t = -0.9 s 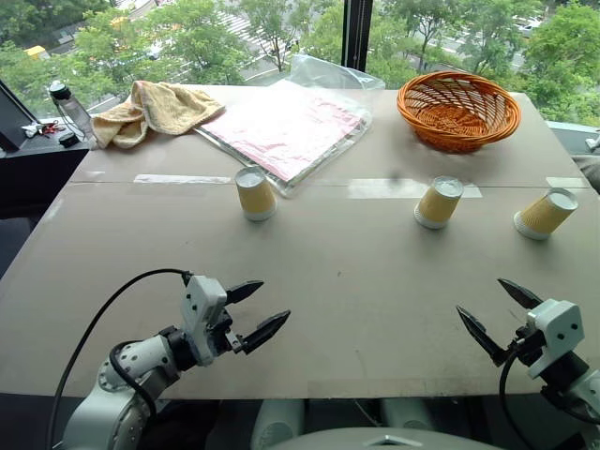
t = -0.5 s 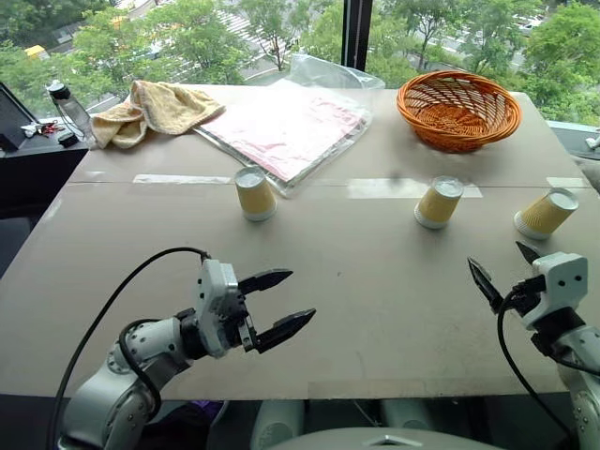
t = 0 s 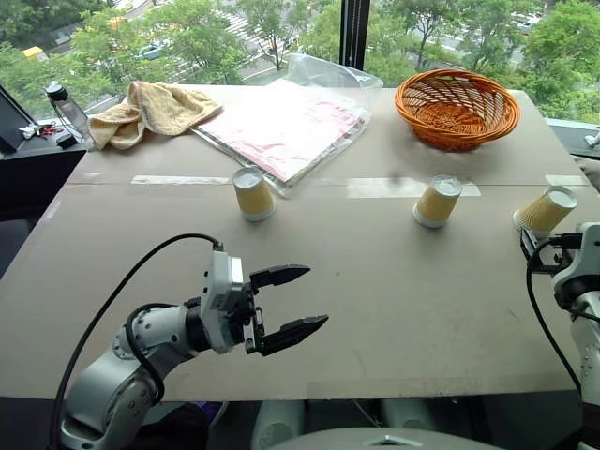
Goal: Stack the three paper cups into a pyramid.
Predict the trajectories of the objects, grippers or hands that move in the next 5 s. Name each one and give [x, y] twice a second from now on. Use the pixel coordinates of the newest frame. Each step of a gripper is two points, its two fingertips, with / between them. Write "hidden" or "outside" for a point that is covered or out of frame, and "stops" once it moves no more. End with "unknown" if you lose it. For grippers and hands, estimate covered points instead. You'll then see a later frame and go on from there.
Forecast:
yellow paper cup: [545, 213] [545, 213] [552, 203] [513, 218] [474, 233] [455, 244] [444, 242] [437, 237] [414, 240] [356, 247] [358, 244]
left gripper: [311, 269]/[329, 317] [319, 267]/[337, 317] [317, 265]/[337, 313] [318, 261]/[337, 308] [319, 256]/[338, 303] [320, 254]/[340, 301] [321, 252]/[341, 299] [318, 251]/[340, 296] [296, 253]/[318, 292] [252, 270]/[276, 303] [239, 282]/[263, 315]
right gripper: [522, 226]/[569, 217] [529, 197]/[566, 195] [553, 204]/[570, 192] [514, 220]/[525, 209] [476, 235]/[480, 226] [465, 244]/[484, 223] [452, 242]/[479, 223] [431, 234]/[455, 218] [409, 241]/[428, 221] [349, 253]/[364, 227] [351, 248]/[365, 223]

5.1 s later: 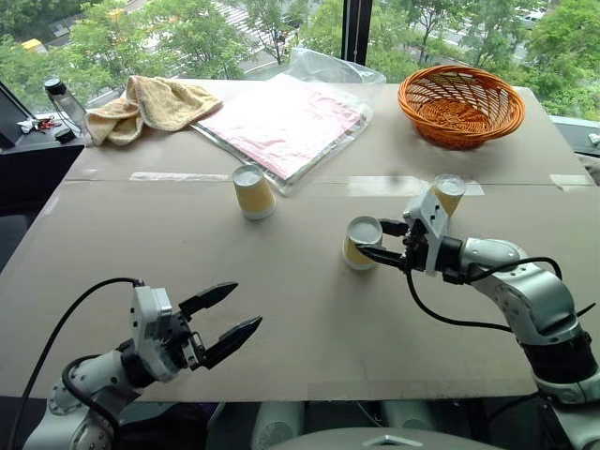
yellow paper cup: [254, 194] [254, 194] [254, 194] [277, 202] [301, 209] [321, 252] stops
yellow paper cup: [438, 202] [438, 202] [438, 202] [438, 202] [438, 202] [438, 202] [438, 202] [438, 202] [442, 195] [428, 190] [369, 201]
left gripper: [238, 284]/[262, 317] [236, 238]/[263, 264] [232, 181]/[263, 198] [262, 188]/[289, 202] [292, 194]/[314, 207] [320, 231]/[334, 257] [324, 230]/[337, 269] [294, 250]/[303, 288] [293, 247]/[308, 290] [274, 232]/[294, 273] [235, 252]/[244, 292]
right gripper: [355, 247]/[368, 221] [371, 257]/[389, 221] [386, 270]/[409, 217] [399, 280]/[427, 229] [412, 291]/[444, 242] [424, 318]/[456, 263] [424, 313]/[458, 260] [436, 213]/[477, 191] [431, 191]/[456, 181] [417, 187]/[441, 176] [357, 204]/[380, 177]

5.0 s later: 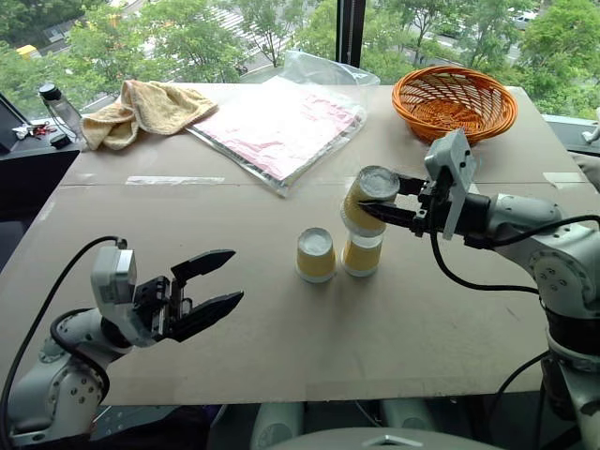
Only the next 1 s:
yellow paper cup: [369, 201] [343, 219] [345, 225]
right gripper: [357, 204]/[380, 177] [330, 222]/[353, 192] [350, 241]/[372, 191]

